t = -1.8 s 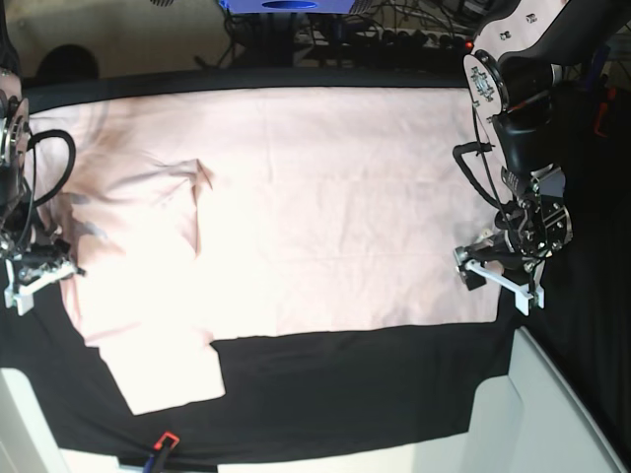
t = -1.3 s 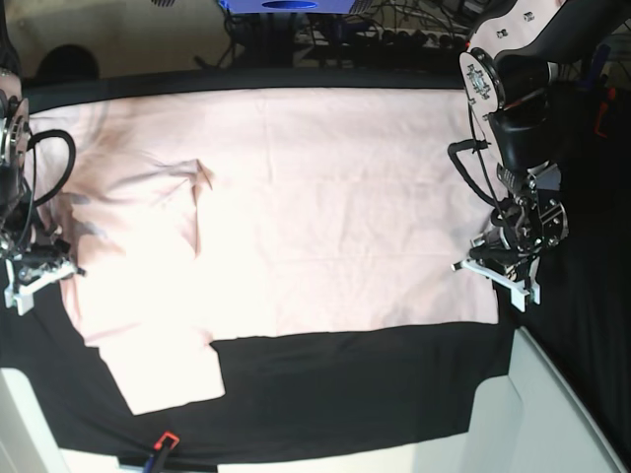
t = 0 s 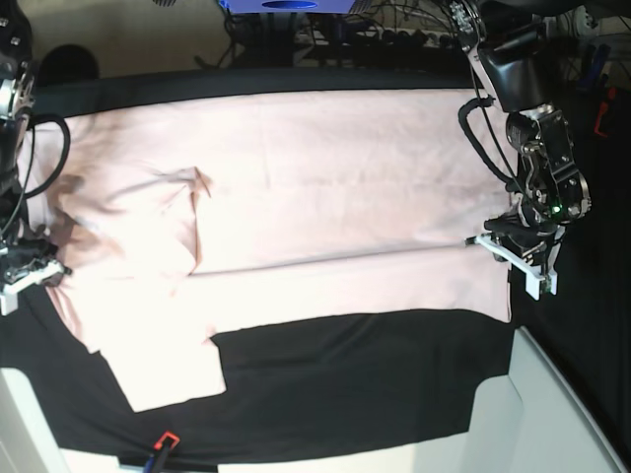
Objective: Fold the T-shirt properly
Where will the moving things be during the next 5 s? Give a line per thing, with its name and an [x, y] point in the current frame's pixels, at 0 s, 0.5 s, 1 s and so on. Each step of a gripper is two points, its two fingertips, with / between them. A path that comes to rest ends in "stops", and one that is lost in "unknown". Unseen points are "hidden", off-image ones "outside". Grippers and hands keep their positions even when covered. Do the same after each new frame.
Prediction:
pale pink T-shirt: [269, 220] [269, 212] [268, 201] [267, 192] [265, 184] stops
robot's left gripper: [497, 248]/[496, 248] [504, 233]/[502, 233] [512, 210]/[510, 210] [515, 188]/[514, 188] [521, 168]/[520, 168] [581, 174]/[555, 179] [592, 179]/[567, 183] [591, 180]/[566, 184] [583, 185]/[551, 193] [549, 206]/[514, 213] [548, 205]/[515, 215]
robot's right gripper: [60, 280]/[59, 280] [58, 273]/[57, 273] [51, 262]/[49, 262] [55, 231]/[53, 231] [64, 203]/[62, 202] [51, 262]/[25, 254] [80, 274]/[57, 264] [88, 266]/[66, 256] [84, 261]/[83, 261] stops

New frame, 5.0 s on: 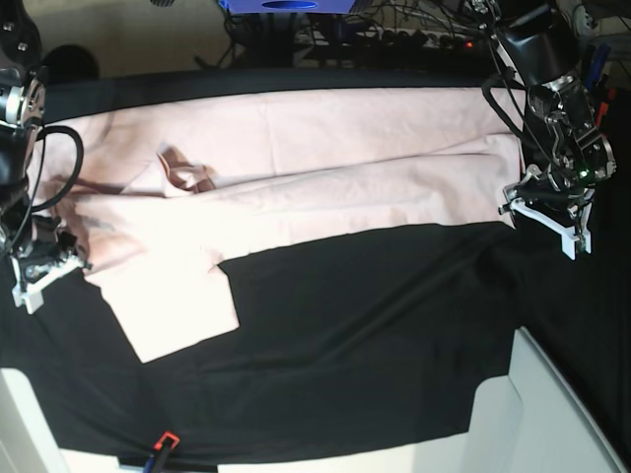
pale pink T-shirt: [266, 184] [266, 184] [266, 184] [266, 184] [266, 184] [269, 190] [273, 197] [276, 211] [279, 219] [280, 217] [281, 211]
robot's left gripper: [548, 205]/[515, 215] [533, 205]/[501, 216] [553, 211]/[519, 222] [529, 205]/[497, 217] [513, 210]/[508, 212] [527, 237]/[526, 238] [531, 258]/[529, 258] [542, 296]/[541, 297] [544, 308]/[543, 308] [547, 307]/[546, 307] [554, 287]/[553, 287]
robot's right gripper: [84, 261]/[83, 260] [84, 261]/[83, 261] [85, 261]/[83, 261] [85, 261]/[83, 260] [85, 261]/[83, 260] [84, 262]/[83, 261] [84, 297]/[83, 297] [79, 322]/[78, 321] [75, 355]/[74, 354] [66, 342]/[65, 341] [69, 330]/[68, 329]

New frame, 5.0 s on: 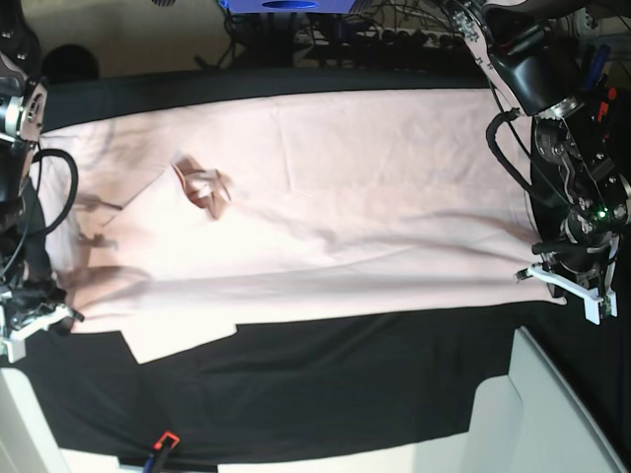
pale pink T-shirt: [281, 211] [276, 200] [272, 191] [269, 183] [268, 175] [267, 171] stops
robot's left gripper: [554, 287]/[553, 287] [548, 258]/[547, 259] [551, 221]/[550, 221] [544, 190]/[543, 190] [550, 192]/[548, 192] [552, 160]/[551, 160] [543, 144]/[542, 144] [584, 143]/[561, 146] [626, 130]/[603, 136] [626, 125]/[603, 130] [621, 123]/[599, 128]
robot's right gripper: [69, 330]/[68, 329] [83, 288]/[81, 288] [78, 268]/[76, 268] [72, 250]/[71, 250] [48, 244]/[46, 244] [72, 224]/[71, 223] [70, 205]/[69, 205] [49, 199]/[30, 188] [125, 298]/[94, 291] [129, 287]/[99, 279] [167, 290]/[143, 285]

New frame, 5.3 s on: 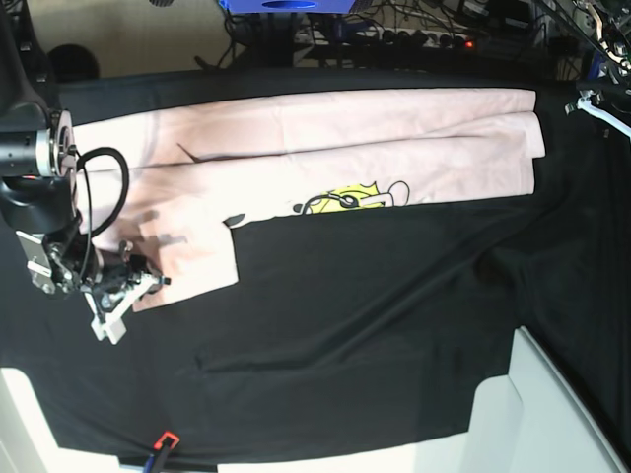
pale pink T-shirt: [266, 170] [266, 170] [278, 164] stops
robot's left gripper: [619, 119]/[597, 125] [621, 119]/[599, 125] [621, 120]/[599, 125] [621, 119]/[599, 124] [621, 118]/[599, 124] [621, 118]/[599, 123] [623, 119]/[601, 124] [629, 123]/[608, 128] stops
robot's right gripper: [160, 280]/[159, 280] [158, 277]/[157, 278] [142, 211]/[141, 211] [183, 165]/[182, 166] [223, 169]/[222, 169] [233, 164]/[203, 179] [139, 167]/[110, 169] [176, 111]/[146, 107] [187, 87]/[160, 80] [185, 110]/[157, 104] [180, 115]/[164, 111]

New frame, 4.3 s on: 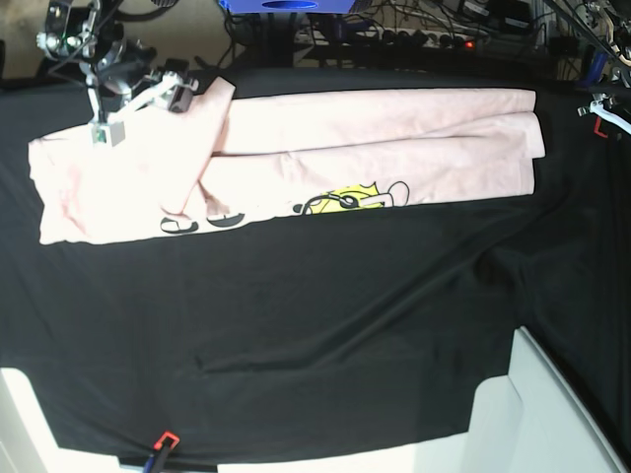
robot's left gripper: outside/[610, 128] outside/[610, 128] outside/[610, 128] outside/[610, 128] [629, 122]/[608, 127] [625, 111]/[604, 116] stops
robot's right gripper: [185, 104]/[157, 98] [184, 114]/[156, 107] [179, 111]/[178, 111] [188, 138]/[166, 134] [188, 142]/[166, 136] [192, 139]/[172, 133] [199, 137]/[186, 135] [196, 152]/[195, 152] [197, 168]/[195, 167] [194, 195]/[193, 194] [195, 183]/[194, 183]

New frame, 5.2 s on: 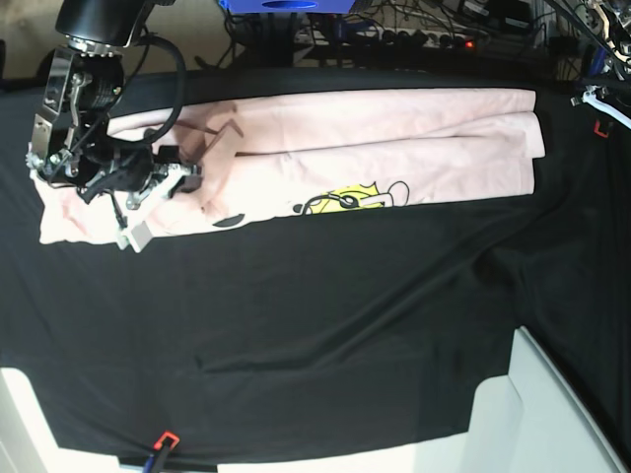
pale pink T-shirt: [280, 162] [280, 162] [280, 162] [280, 162] [280, 163] [280, 163] [281, 157] [298, 157] [277, 161] [257, 162] [244, 164]
robot's left gripper: [623, 110]/[601, 116] [610, 126]/[572, 131] [593, 141]/[560, 158] [550, 140]/[514, 153] [525, 154]/[485, 161] [501, 155]/[480, 158] [500, 137]/[498, 138] [533, 159]/[530, 159] [452, 179]/[448, 178] [395, 178]/[391, 178] [325, 188]/[321, 187]
robot's right gripper: [197, 178]/[195, 178] [157, 208]/[132, 206] [135, 199]/[108, 196] [136, 199]/[109, 195] [138, 198]/[112, 194] [138, 198]/[111, 194] [139, 194]/[112, 191] [139, 193]/[112, 189] [140, 186]/[113, 182] stops

